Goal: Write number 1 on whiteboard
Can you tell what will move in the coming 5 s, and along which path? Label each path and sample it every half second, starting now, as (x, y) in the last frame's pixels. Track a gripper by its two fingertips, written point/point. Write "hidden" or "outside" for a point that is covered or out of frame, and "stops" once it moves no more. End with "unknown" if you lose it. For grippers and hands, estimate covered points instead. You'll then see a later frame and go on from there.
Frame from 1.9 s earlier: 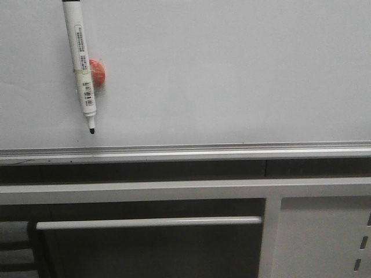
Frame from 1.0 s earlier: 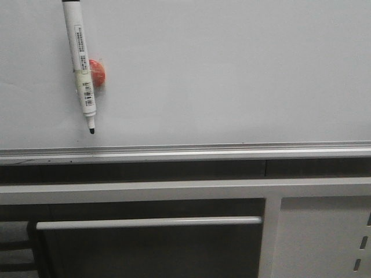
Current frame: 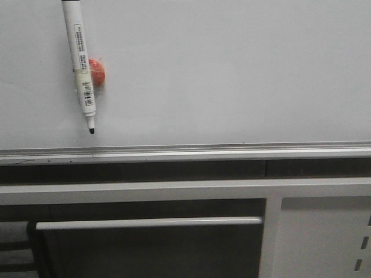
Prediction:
white marker with red magnet: (83, 65) (83, 65) (83, 65) (83, 65) (83, 65) (83, 65) (96, 69) (162, 84) (227, 99) (278, 112) (268, 112)
left gripper: outside outside outside outside (77, 44)/(48, 47) (100, 52)/(74, 50) (113, 63)/(95, 60) (181, 88)/(165, 81) (249, 113)/(234, 102) (301, 133)/(287, 119) (287, 133)/(275, 119)

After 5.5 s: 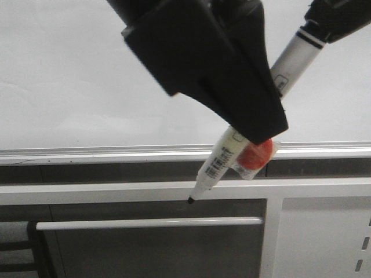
white marker with red magnet: (257, 112) (255, 113) (254, 113) (254, 114) (250, 115) (246, 116) (267, 89) (298, 55) (312, 29) (299, 13) (285, 2)
left gripper: (272, 133)/(262, 119) (270, 133)/(259, 119) (269, 134)/(259, 119) (271, 136)/(261, 119) (272, 136)/(262, 115) (274, 137)/(263, 111) outside outside outside outside outside
right gripper: (330, 36)/(312, 16) (333, 35)/(313, 14) (333, 38)/(314, 14) (327, 46)/(310, 18) (318, 51)/(300, 24) (309, 56)/(290, 29) (331, 43)/(314, 16) outside outside outside outside

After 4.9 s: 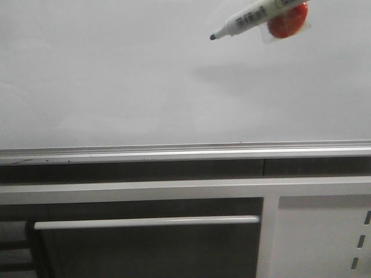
white marker with red magnet: (288, 1) (274, 5) (260, 8) (246, 12) (236, 25) (226, 45) (218, 65) (214, 57) hidden hidden (126, 20)
right gripper: outside outside outside outside outside (263, 32)/(257, 15) (255, 52)/(248, 35) (259, 41)/(252, 22) outside outside outside

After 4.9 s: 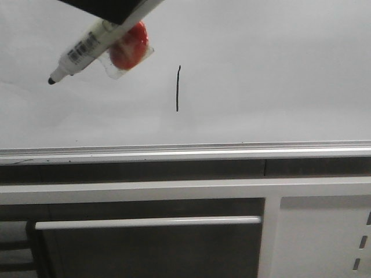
white marker with red magnet: (126, 20) (128, 22) (136, 33) (127, 32) (84, 30) (41, 30) (43, 31) (46, 32) (56, 31) (60, 34) (61, 41)
left gripper: (130, 13)/(122, 3) (154, 19)/(140, 9) (160, 30)/(145, 20) (151, 30)/(136, 20) (106, 26)/(92, 17) (62, 22)/(46, 15) (62, 22)/(45, 18) (61, 22)/(43, 20) (71, 21)/(54, 19) (74, 24)/(57, 23) (76, 29)/(57, 29)

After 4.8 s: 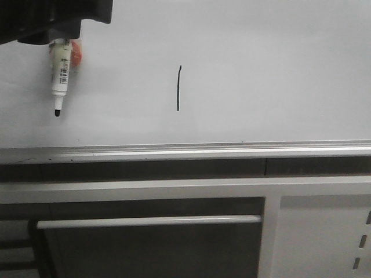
white marker with red magnet: (64, 39) (58, 44) (54, 47) stops
left gripper: (78, 29)/(61, 28) (73, 28)/(51, 31) (71, 28)/(45, 34) outside outside outside outside outside outside outside outside

